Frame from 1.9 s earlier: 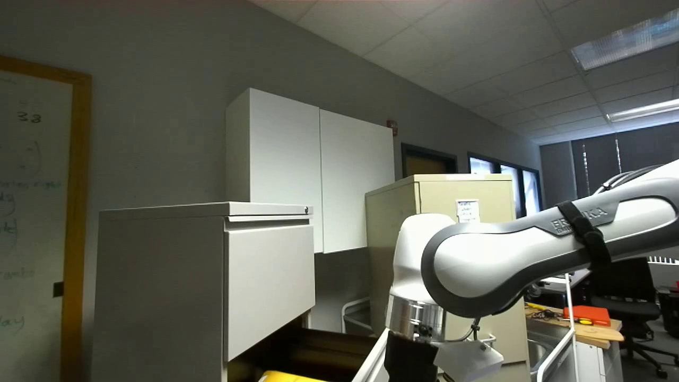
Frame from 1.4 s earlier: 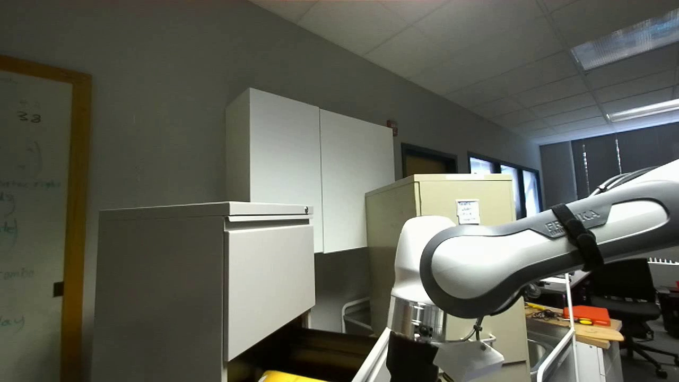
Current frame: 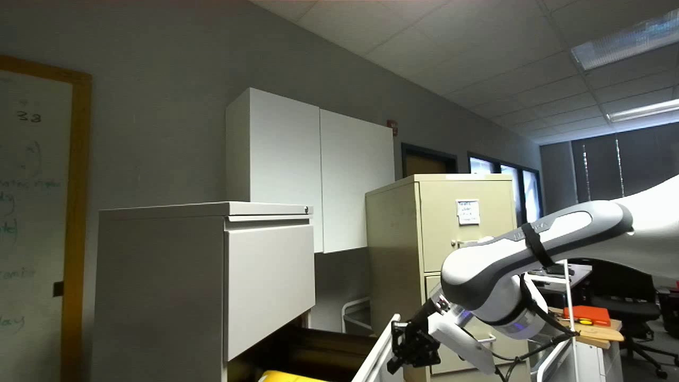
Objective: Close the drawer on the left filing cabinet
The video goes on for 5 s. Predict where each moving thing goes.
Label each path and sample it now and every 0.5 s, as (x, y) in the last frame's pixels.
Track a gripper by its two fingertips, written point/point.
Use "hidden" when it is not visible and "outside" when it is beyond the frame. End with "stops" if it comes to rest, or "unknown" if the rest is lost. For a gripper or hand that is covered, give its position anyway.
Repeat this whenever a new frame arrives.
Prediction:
light gray cabinet drawer: (331, 359) (331, 359) (331, 359) (331, 359) (331, 359) (331, 359) (328, 359) (319, 358) stops
gripper: (390, 369)/(390, 369) (369, 330)/(369, 330) (369, 329)/(369, 328) (378, 340)/(378, 340) (391, 352)/(391, 351) (389, 350)/(389, 349) (379, 357)/(379, 356) (362, 352)/(361, 352) (336, 327)/(336, 327) (338, 338)/(338, 338) (359, 358)/(359, 358)

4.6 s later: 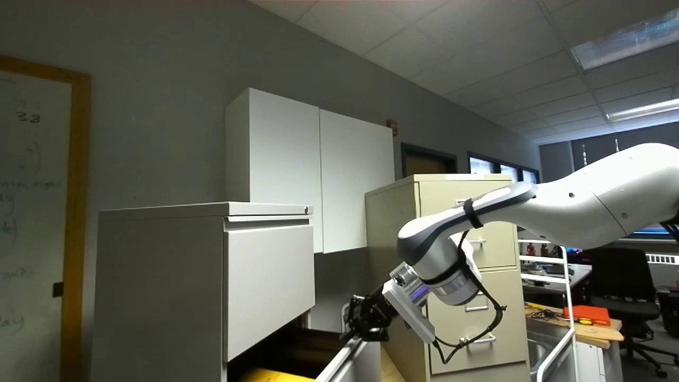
light gray cabinet drawer: (315, 358) (315, 358) (315, 358) (315, 358) (313, 358) (307, 358) (300, 357) (295, 356) stops
gripper: (342, 342)/(342, 342) (364, 364)/(364, 364) outside outside (360, 358)/(360, 358) (347, 348)/(346, 347) (334, 342)/(333, 342) (318, 337)/(318, 337) (313, 329)/(313, 329) (307, 312)/(307, 312) (304, 313)/(304, 313)

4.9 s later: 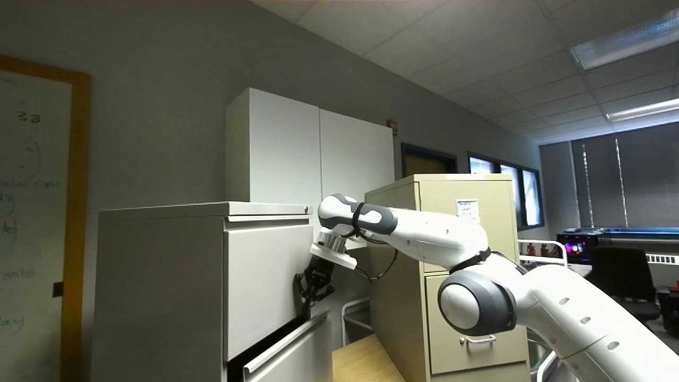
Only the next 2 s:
gripper: (304, 313)/(303, 313) (307, 317)/(307, 317) (321, 301)/(321, 300) (343, 301)/(342, 301) (330, 331)/(330, 331)

